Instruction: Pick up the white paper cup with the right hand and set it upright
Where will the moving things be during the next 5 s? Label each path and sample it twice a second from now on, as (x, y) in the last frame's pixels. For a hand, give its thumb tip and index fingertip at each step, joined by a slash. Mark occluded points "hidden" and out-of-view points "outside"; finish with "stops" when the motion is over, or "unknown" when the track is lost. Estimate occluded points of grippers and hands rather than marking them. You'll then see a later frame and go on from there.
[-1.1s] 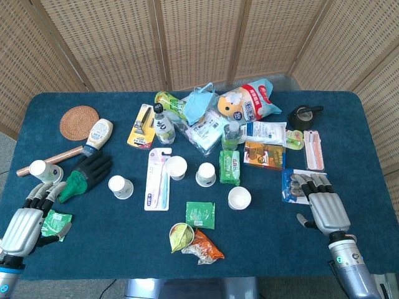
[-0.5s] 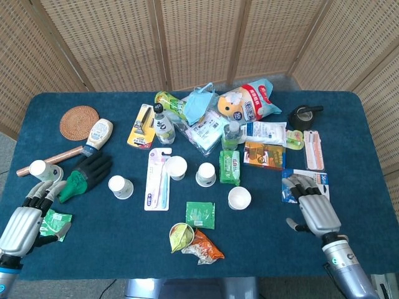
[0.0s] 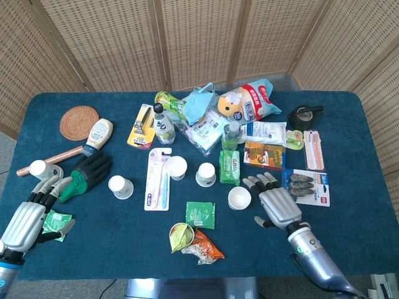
white paper cup: (239, 199) (239, 199) (239, 199) (240, 204) (233, 204) (237, 199) (256, 198) (264, 195) stops
left robot hand: (74, 220)/(71, 178) (72, 220)/(69, 179) (65, 221)/(62, 179) (64, 220)/(58, 180) (63, 220)/(57, 179) (62, 221)/(56, 179) (61, 221)/(55, 179) (60, 221)/(54, 180) (60, 221)/(53, 180) stops
right robot hand: (256, 217)/(244, 179) (239, 219)/(224, 183) (239, 216)/(225, 181) (240, 213)/(231, 190) (233, 211)/(224, 188) (241, 205)/(234, 182) (260, 207)/(253, 180) (268, 207)/(259, 173) (266, 208)/(251, 176) (259, 210)/(241, 182) (260, 207)/(245, 183)

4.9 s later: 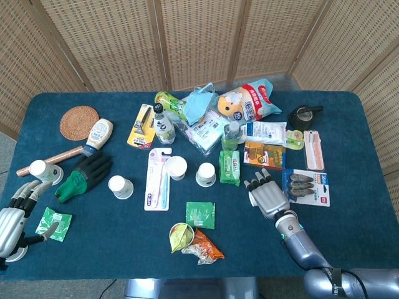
white paper cup: (264, 195) (264, 195) (261, 198) (253, 198) (244, 194) (248, 195) (253, 202) (255, 203) stops
left robot hand: (57, 223)/(52, 182) (57, 223)/(51, 183) (56, 223)/(51, 182) (56, 222)/(51, 182) (57, 222)/(51, 181) (56, 222)/(50, 181) (57, 223)/(50, 181) (56, 224)/(50, 183) (53, 228)/(47, 186) (49, 229)/(42, 187) (49, 227)/(40, 186)
right robot hand: (260, 207)/(244, 183) (260, 207)/(245, 186) (256, 207)/(247, 188) (252, 206)/(243, 186) (251, 202)/(236, 179) (256, 203)/(241, 180) (260, 209)/(250, 180) (270, 202)/(265, 171) (289, 198)/(285, 159) (312, 196)/(313, 154) (321, 198)/(327, 163)

